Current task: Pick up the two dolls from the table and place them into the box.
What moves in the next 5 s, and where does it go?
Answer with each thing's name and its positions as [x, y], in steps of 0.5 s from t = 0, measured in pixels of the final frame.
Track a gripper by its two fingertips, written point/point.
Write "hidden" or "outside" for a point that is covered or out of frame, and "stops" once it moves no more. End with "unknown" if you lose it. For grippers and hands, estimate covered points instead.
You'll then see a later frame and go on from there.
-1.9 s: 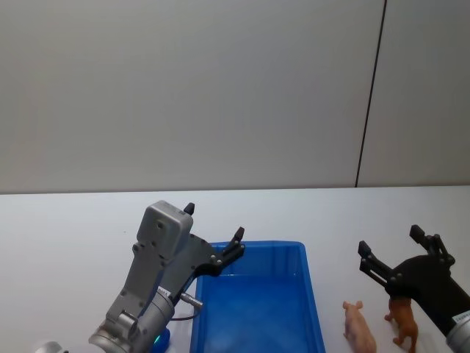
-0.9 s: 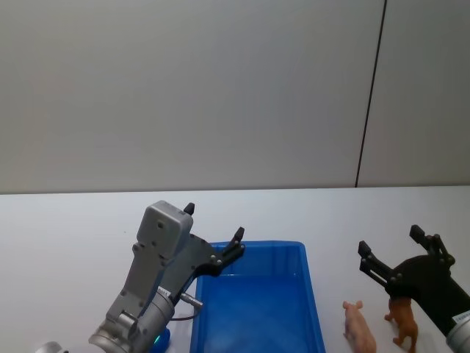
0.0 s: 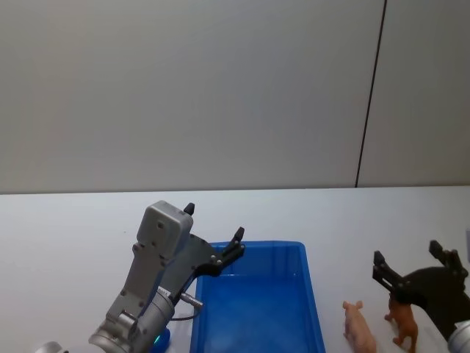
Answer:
brown toy lion: [402, 315] [402, 315] [402, 315] [402, 315] [403, 312] [392, 300] [364, 277] [336, 254] [296, 260] [239, 310] [239, 310]
robot's right gripper: [376, 256]/[429, 244] [388, 281]/[441, 271] [391, 305]/[442, 294] [396, 321]/[440, 311] [404, 331]/[426, 326] [399, 317]/[413, 314] [397, 285]/[411, 281] [360, 263]/[373, 258] [308, 265]/[321, 259] [287, 274]/[318, 259] [309, 275]/[355, 256]

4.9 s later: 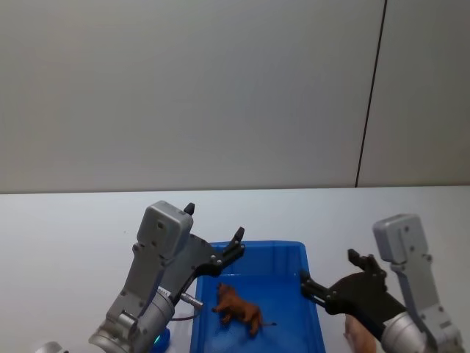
pink toy pig: [359, 328] [359, 328] [359, 328] [359, 327] [360, 319] [357, 294] [317, 302] [279, 320] stops
robot's right gripper: [303, 275]/[348, 255] [337, 289]/[385, 273] [345, 319]/[393, 303] [341, 331]/[377, 319] [351, 331]/[367, 326] [347, 299]/[364, 294] [311, 262]/[329, 256] [254, 261]/[287, 245] [260, 268]/[305, 249] [308, 256]/[357, 241] [341, 248]/[393, 235]

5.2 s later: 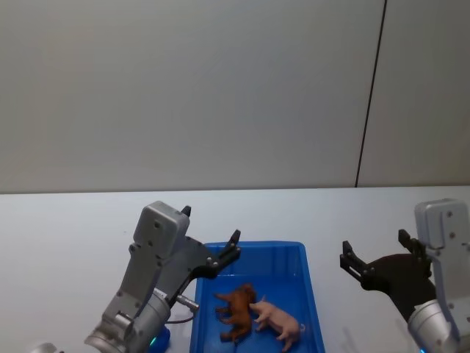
blue rubber duck: [154, 335] [154, 335] [154, 335] [154, 335] [154, 335] [154, 335] [155, 325] [156, 310] [171, 300] [207, 298] [243, 297]
robot's left gripper: [186, 210]/[233, 233] [164, 229]/[210, 249] [144, 250]/[189, 268] [134, 272]/[178, 288] [131, 289]/[173, 303] [136, 301]/[171, 311] [145, 312]/[159, 316] [150, 305]/[159, 307] [160, 261]/[167, 263] [198, 226]/[204, 229] [231, 209]/[248, 219]

